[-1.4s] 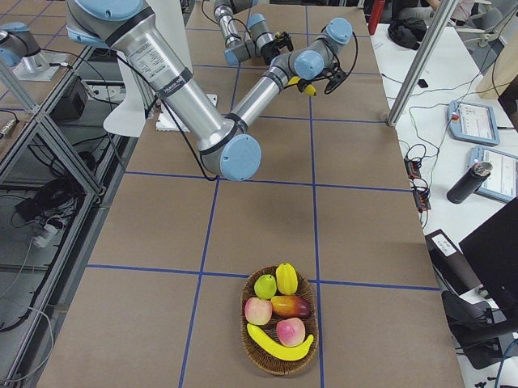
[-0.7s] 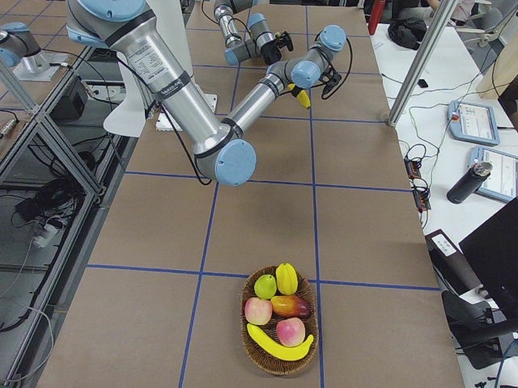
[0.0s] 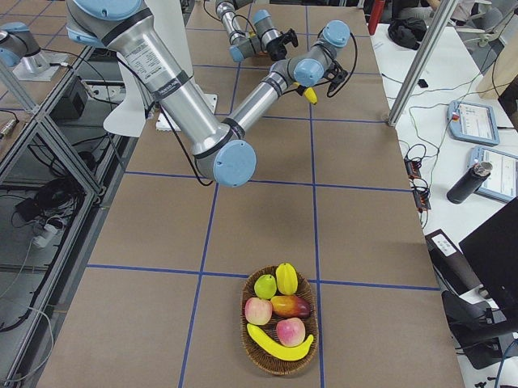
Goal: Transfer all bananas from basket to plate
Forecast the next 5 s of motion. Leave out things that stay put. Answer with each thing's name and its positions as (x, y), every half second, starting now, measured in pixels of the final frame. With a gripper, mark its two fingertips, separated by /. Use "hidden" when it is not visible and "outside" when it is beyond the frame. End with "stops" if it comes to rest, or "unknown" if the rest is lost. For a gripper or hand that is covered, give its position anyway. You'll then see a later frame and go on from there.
first yellow banana: (306, 91) (307, 57) (307, 24) (303, 10) (294, 15) (284, 22) (282, 24) (281, 27) (279, 28) (277, 30) (274, 33)
robot's left gripper: (293, 82)/(291, 78) (296, 55)/(295, 52) (300, 16)/(299, 15) (297, 3)/(297, 5) (286, 13)/(284, 17) (278, 18)/(276, 24) (279, 17)/(276, 23) (275, 22)/(272, 29) (273, 24)/(270, 31) (272, 25)/(269, 32) (269, 29)/(266, 36)
robot's right gripper: (314, 79)/(301, 94) (326, 84)/(312, 100) (332, 90)/(319, 106) (334, 95)/(320, 111) (332, 97)/(319, 113) (328, 98)/(315, 114) (326, 101)/(314, 116) (325, 104)/(312, 119) (322, 105)/(309, 121) stops

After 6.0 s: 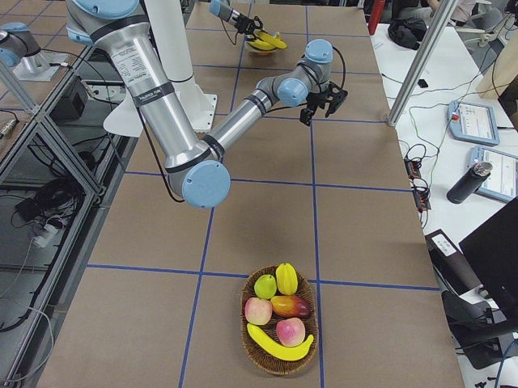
robot's left gripper: (266, 33)/(263, 40) (266, 34)/(262, 40) (266, 34)/(262, 40) (266, 32)/(260, 43) (263, 32)/(255, 46) (260, 33)/(250, 46) (264, 36)/(254, 48) (280, 39)/(271, 52) (296, 37)/(287, 49) (307, 31)/(299, 42) (314, 23)/(306, 33)
robot's right gripper: (321, 109)/(308, 124) (320, 110)/(307, 126) (320, 110)/(307, 126) (320, 110)/(307, 126) (320, 110)/(307, 126) (320, 110)/(307, 126) (320, 113)/(309, 130) (321, 127)/(312, 145) (321, 160)/(318, 181) (329, 204)/(331, 228) (328, 248)/(332, 275)

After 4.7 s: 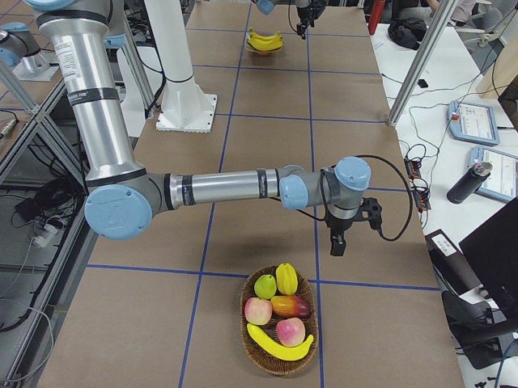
robot's right gripper: (330, 226)/(333, 251) (324, 263)/(330, 292) (312, 293)/(320, 324) (308, 315)/(317, 347) (309, 319)/(318, 350) (308, 321)/(318, 352) (315, 318)/(325, 349) (320, 323)/(329, 354) (314, 330)/(322, 361) (307, 331)/(314, 361) (303, 331)/(311, 361)

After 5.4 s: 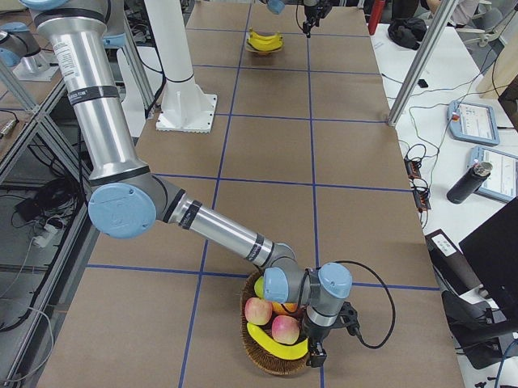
second yellow banana: (278, 346) (278, 346) (279, 345) (280, 344) (281, 343) (281, 339) (280, 337) (295, 316) (312, 292) (328, 243) (330, 209)
robot's left gripper: (316, 26)/(308, 36) (316, 27)/(307, 37) (316, 27)/(307, 37) (316, 27)/(307, 37) (315, 27)/(307, 38) (315, 29)/(307, 39) (315, 29)/(306, 40) (314, 30)/(306, 40) (316, 32)/(308, 42) (325, 43)/(319, 53) (326, 53)/(323, 59)
robot's right gripper: (302, 336)/(309, 363) (301, 340)/(308, 364) (302, 346)/(306, 360) (303, 347)/(306, 359) (306, 342)/(309, 354) (304, 336)/(308, 348) (306, 333)/(310, 345) (314, 324)/(318, 336) (339, 288)/(344, 299) (354, 241)/(358, 251) (356, 206)/(357, 216)

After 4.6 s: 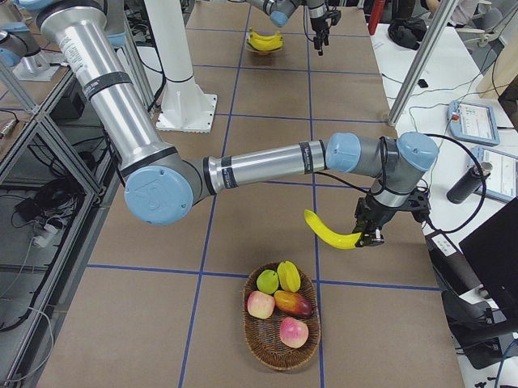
second yellow banana: (331, 235) (330, 204) (329, 174) (323, 149) (310, 129) (307, 122) (305, 117) (305, 109) (305, 103) (306, 98) (306, 95)
robot's left gripper: (326, 45)/(320, 54) (325, 55)/(322, 59) (312, 67)/(310, 65) (301, 78)/(299, 71) (297, 82)/(295, 73) (292, 86)/(289, 76) (290, 90)/(288, 79) (291, 89)/(289, 77) (293, 88)/(291, 76) (295, 87)/(293, 74) (298, 86)/(297, 74)
robot's right gripper: (355, 234)/(358, 245) (356, 201)/(356, 210) (353, 172)/(353, 181) (339, 146)/(338, 154) (323, 129)/(321, 137) (319, 124)/(317, 132) (316, 119)/(313, 127) (317, 110)/(314, 117) (318, 106)/(314, 113) (318, 101)/(314, 107) (317, 98)/(312, 104)

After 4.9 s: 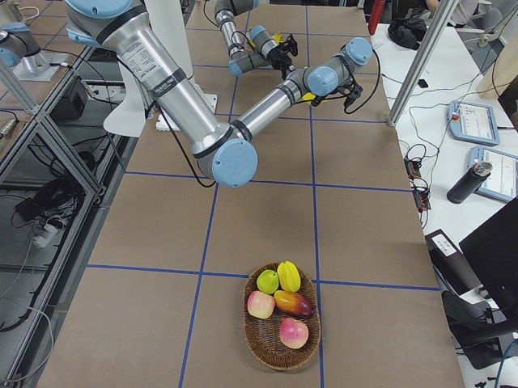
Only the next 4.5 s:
robot's left gripper: (297, 87)/(296, 74) (302, 84)/(302, 71) (304, 84)/(304, 73) (305, 84)/(306, 76) stops
robot's right gripper: (317, 98)/(313, 104) (315, 99)/(310, 104) (314, 98)/(309, 104) (314, 99)/(309, 104) (314, 100)/(309, 106) (314, 101)/(309, 106) (314, 101)/(309, 107) (316, 97)/(308, 108) (319, 93)/(307, 109) (327, 87)/(315, 103)

